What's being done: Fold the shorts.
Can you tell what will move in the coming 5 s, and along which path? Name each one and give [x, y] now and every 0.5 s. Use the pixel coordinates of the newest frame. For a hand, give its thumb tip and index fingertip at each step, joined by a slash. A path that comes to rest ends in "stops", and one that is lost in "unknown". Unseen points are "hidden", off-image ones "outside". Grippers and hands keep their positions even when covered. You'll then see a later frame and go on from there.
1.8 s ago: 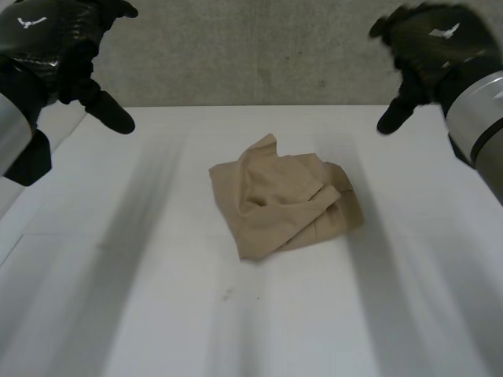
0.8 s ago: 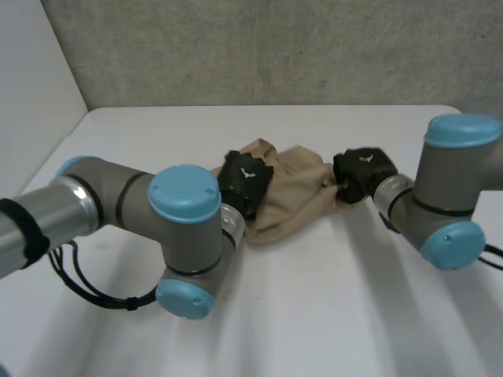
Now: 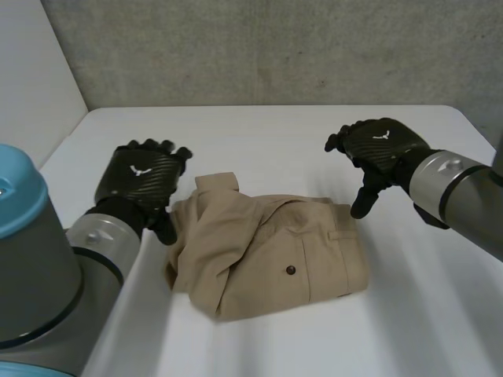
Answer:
khaki shorts: [264, 250] [258, 146] [250, 81] [236, 170] [230, 227] [244, 232] [255, 232] [262, 202] [259, 216] [255, 224] [258, 198]
left robot hand: [169, 240]/[187, 154] [156, 130]/[165, 73] [150, 64]/[152, 24] [171, 170]/[176, 104] [184, 222]/[192, 166] [178, 205]/[195, 156] [187, 230]/[214, 172] [179, 187]/[196, 156] [154, 183]/[163, 165] [160, 219]/[170, 200] [182, 230]/[192, 209]
right robot hand: [357, 214]/[328, 148] [356, 118]/[339, 72] [352, 60]/[343, 32] [334, 156]/[322, 133] [328, 201]/[310, 179] [334, 172]/[313, 147] [337, 158]/[314, 132] [357, 138]/[333, 107] [369, 172]/[341, 140] [359, 206]/[333, 179] [340, 208]/[325, 187]

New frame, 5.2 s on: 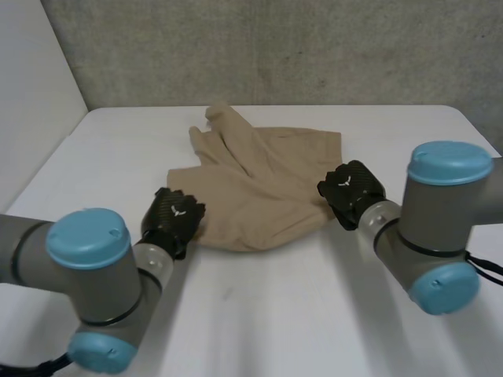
khaki shorts: [259, 187] [259, 225] [258, 263] [257, 263] [253, 262] [253, 262] [255, 275] [281, 248] [287, 234] [288, 231] [307, 242]
left robot hand: [191, 234]/[201, 212] [192, 221]/[209, 188] [193, 207]/[216, 165] [192, 212]/[201, 194] [171, 239]/[184, 211] [153, 361]/[190, 295] [170, 375]/[179, 348] [195, 221]/[204, 196] [203, 197]/[213, 159] [188, 240]/[203, 173] [180, 248]/[196, 173]
right robot hand: [333, 208]/[321, 191] [343, 252]/[331, 236] [352, 295]/[340, 280] [354, 291]/[342, 276] [354, 290]/[342, 274] [354, 284]/[341, 269] [365, 320]/[353, 304] [357, 232]/[348, 217] [367, 202]/[347, 151] [377, 253]/[362, 215] [393, 243]/[381, 219]

